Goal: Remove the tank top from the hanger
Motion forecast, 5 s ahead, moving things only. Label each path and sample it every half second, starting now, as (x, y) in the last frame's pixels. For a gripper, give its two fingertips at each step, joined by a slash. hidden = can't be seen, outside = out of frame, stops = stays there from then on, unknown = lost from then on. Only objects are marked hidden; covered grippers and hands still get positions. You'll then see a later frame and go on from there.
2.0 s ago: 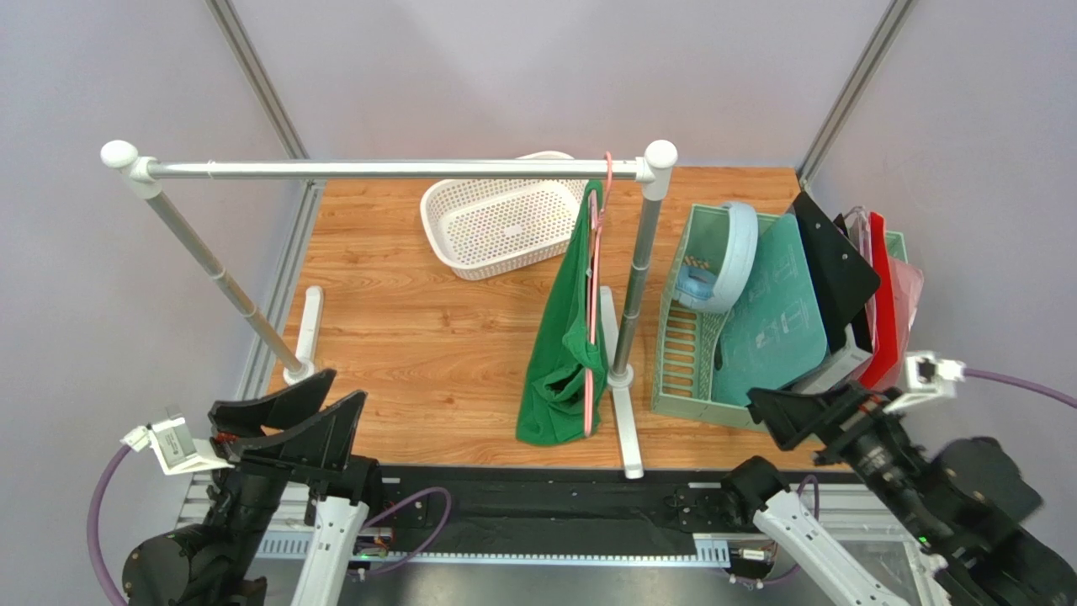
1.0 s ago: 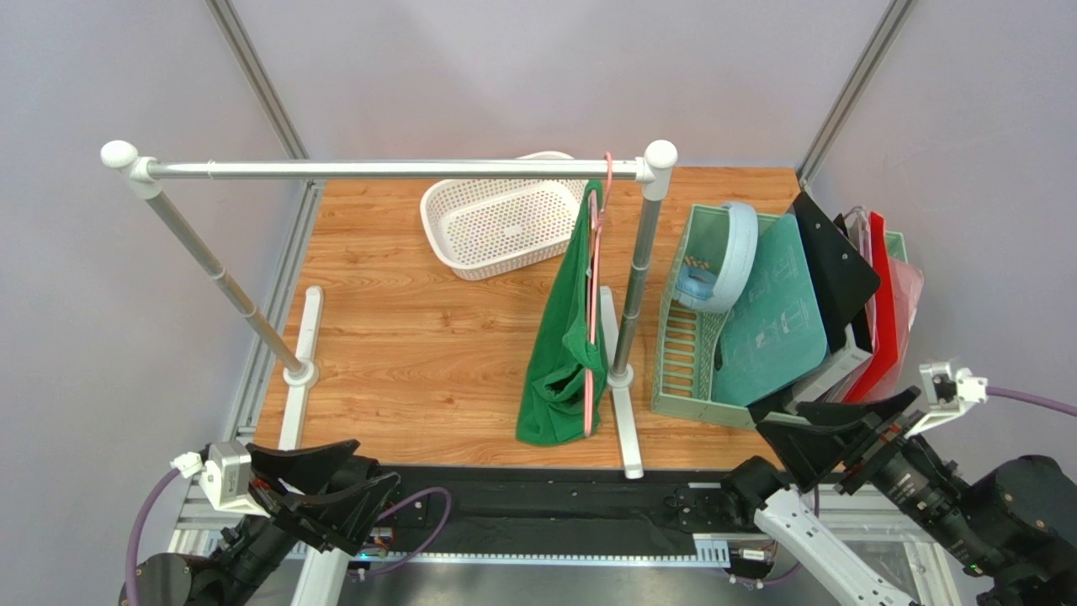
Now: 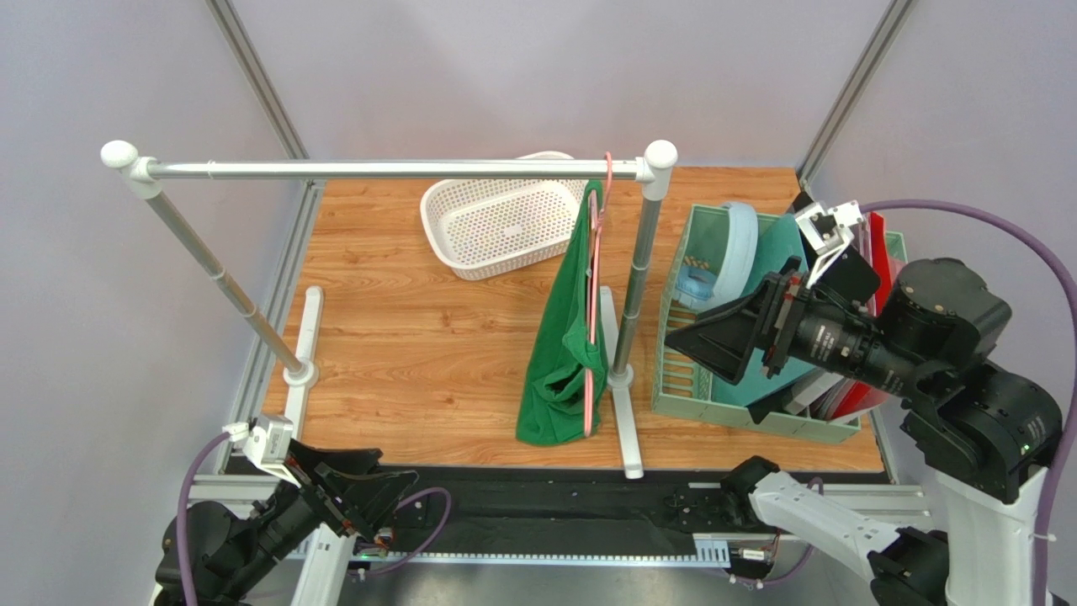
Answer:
green tank top: (564, 345) (564, 345) (564, 345) (564, 345) (564, 345) (561, 344) (556, 339) (526, 349) (488, 428) (486, 411) (478, 403)
pink wire hanger: (594, 298) (594, 298) (594, 298) (594, 298) (594, 298) (590, 293) (589, 287) (550, 317) (502, 397) (495, 350) (482, 325)
robot's left gripper: (381, 448)/(414, 467) (384, 446)/(416, 464) (383, 450)/(415, 468) (378, 458)/(410, 481) (376, 462)/(407, 487) (375, 463)/(407, 490) (375, 464)/(406, 490) (374, 463)/(406, 491) (378, 485)/(401, 528) (337, 419)/(369, 444) (350, 321)/(377, 323)
robot's right gripper: (665, 328)/(691, 317) (619, 364)/(660, 342) (574, 310)/(618, 304) (572, 293)/(600, 293) (575, 292)/(591, 292) (580, 290)/(580, 290) (577, 285)/(577, 285) (562, 327)/(562, 327) (544, 418)/(544, 418) (529, 365)/(529, 365) (516, 340)/(516, 340)

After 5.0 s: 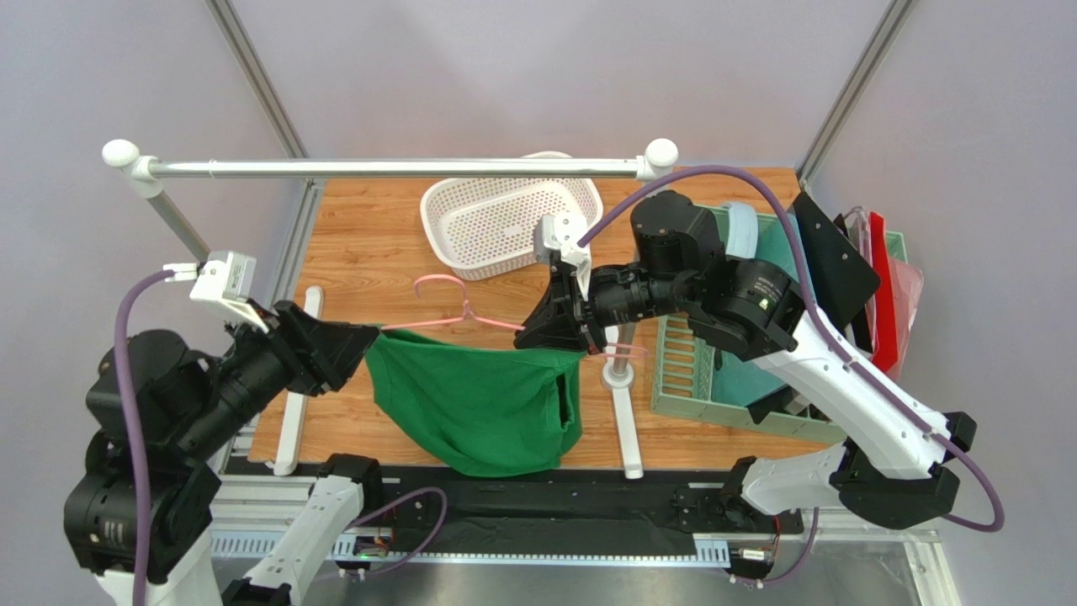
green tank top: (478, 402) (478, 394) (477, 388) (476, 382) (482, 381) (493, 388) (492, 383) (550, 420) (567, 431) stops
pink wire hanger: (481, 325) (481, 320) (480, 320) (487, 324) (503, 332) (508, 329) (501, 318) (491, 315) (485, 311) (494, 301) (486, 299)
robot's left gripper: (350, 321)/(377, 323) (355, 326)/(388, 330) (360, 314)/(385, 315) (359, 298)/(359, 298) (358, 294)/(358, 294) (381, 310)/(381, 310) (360, 304)/(360, 304) (327, 307)/(368, 297) (293, 322)/(335, 301) (263, 353)/(307, 328) (444, 360)/(456, 410)
robot's right gripper: (516, 340)/(516, 340) (514, 332)/(514, 332) (512, 333)/(512, 333) (526, 345)/(526, 345) (550, 357)/(550, 357) (546, 347)/(546, 347) (547, 318)/(547, 318) (541, 310)/(541, 310) (532, 307)/(532, 307) (536, 301)/(536, 301) (527, 299)/(527, 299)

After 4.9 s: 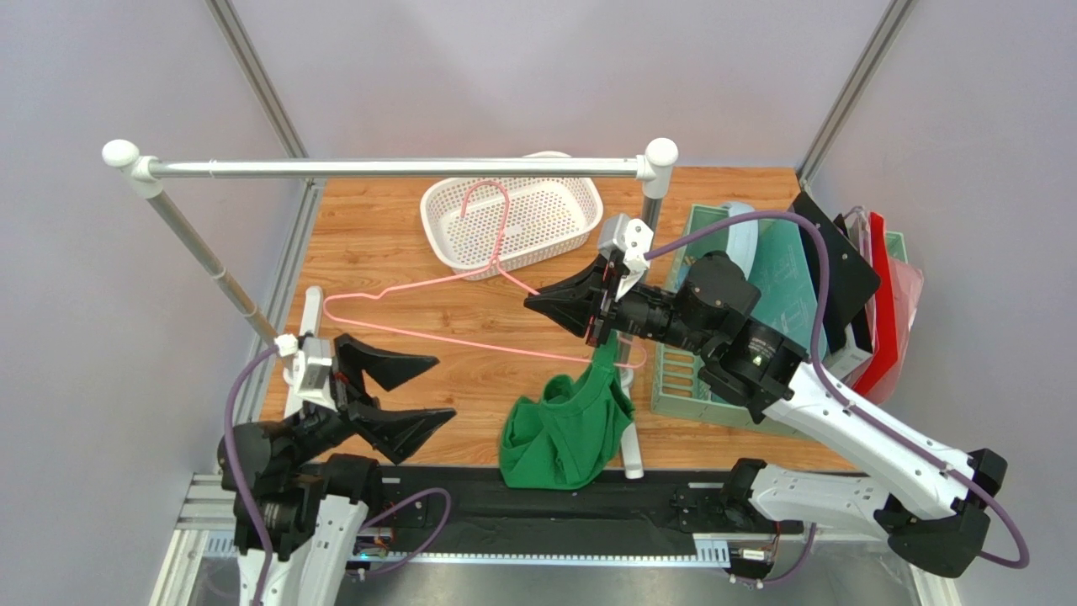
green tank top: (565, 429) (564, 428) (565, 428) (569, 426) (566, 425) (555, 421) (554, 419) (540, 421) (526, 423) stops
pink wire hanger: (488, 300) (476, 296) (474, 296) (473, 296) (469, 296) (438, 284) (399, 175) (496, 219) (629, 304) (676, 366) (605, 336)
robot's left gripper: (436, 357)/(452, 405) (490, 373)/(491, 422) (548, 380)/(569, 432) (581, 360)/(621, 402) (604, 380)/(607, 383) (585, 374)/(588, 377) (564, 371)/(567, 373) (527, 362)/(530, 363) (496, 377)/(499, 377) (486, 380)/(490, 380) (484, 380)/(487, 380)
robot's right gripper: (528, 300)/(528, 300) (521, 295)/(521, 295) (515, 293)/(515, 293) (514, 294)/(514, 294) (523, 300)/(523, 300) (502, 288)/(502, 288) (485, 201)/(485, 201) (558, 210)/(558, 210) (693, 330)/(693, 330) (714, 363)/(714, 363) (635, 328)/(635, 328)

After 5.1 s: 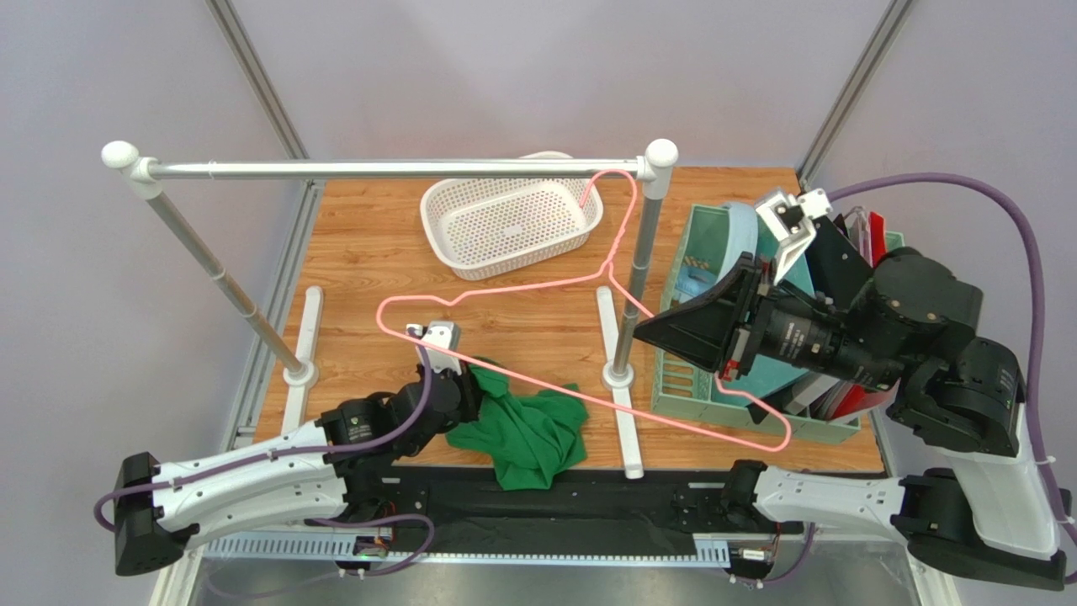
green tank top: (518, 424) (518, 424) (518, 424) (518, 423) (504, 397) (477, 384) (476, 382) (476, 382) (485, 384) (481, 395) (478, 397)
pink wire hanger: (592, 330) (602, 245) (543, 269) (568, 269) (592, 253) (578, 251) (599, 267) (586, 290) (586, 276) stops
robot's left gripper: (484, 380)/(487, 380) (487, 381)/(490, 381) (488, 382)/(491, 382) (489, 381)/(492, 381) (472, 339)/(475, 339) (482, 327)/(485, 327) (466, 349)/(507, 344) (445, 383)/(485, 369) (455, 397)/(487, 376) (466, 392)/(466, 392) (462, 391)/(462, 391)
robot's right gripper: (636, 325)/(636, 325) (657, 253)/(657, 253) (579, 271)/(579, 271) (593, 272)/(593, 272) (592, 298)/(636, 287) (614, 341)/(660, 319) (652, 368)/(685, 340) (636, 396)/(665, 361) (657, 407)/(678, 371) (659, 406)/(680, 374) (635, 407)/(660, 375)

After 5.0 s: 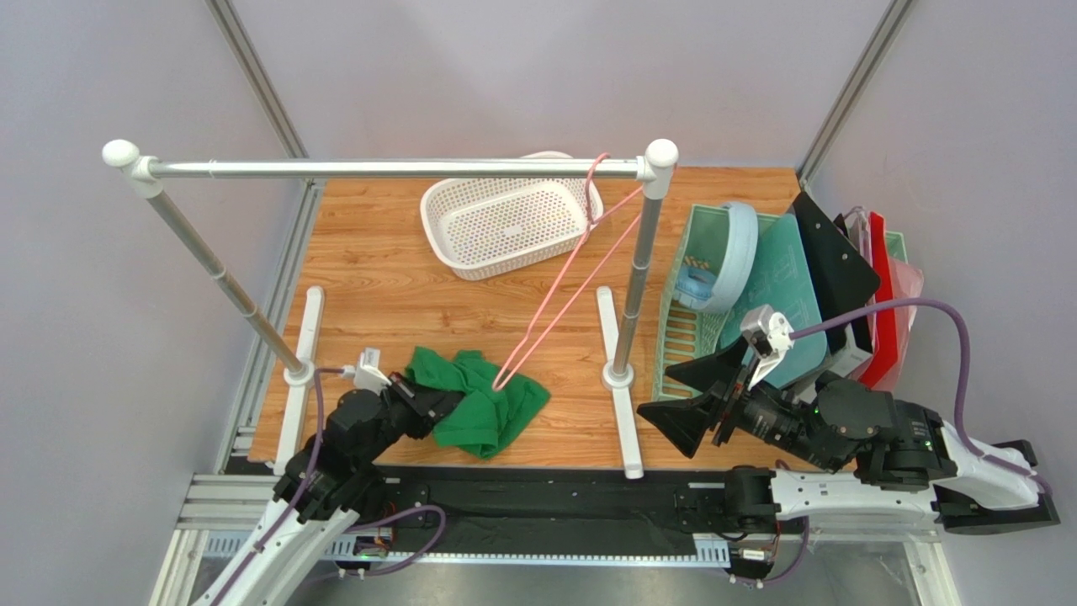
green tank top: (478, 401) (488, 308) (500, 225) (508, 203) (504, 214) stops
robot's left gripper: (462, 391)/(462, 391) (479, 295)/(479, 295) (491, 161)/(491, 161) (504, 156)/(504, 156) (497, 190)/(498, 179) (463, 217)/(478, 176) (433, 240)/(470, 207) (458, 350)/(499, 344) (488, 386)/(502, 404) (499, 400)/(505, 423) unknown
robot's right gripper: (635, 407)/(660, 375) (636, 402)/(662, 371) (639, 393)/(668, 365) (641, 390)/(672, 363) (640, 390)/(671, 363) (634, 394)/(664, 366) (634, 387)/(665, 366) (661, 380)/(689, 378) (592, 426)/(616, 409) (603, 405)/(623, 397) unknown

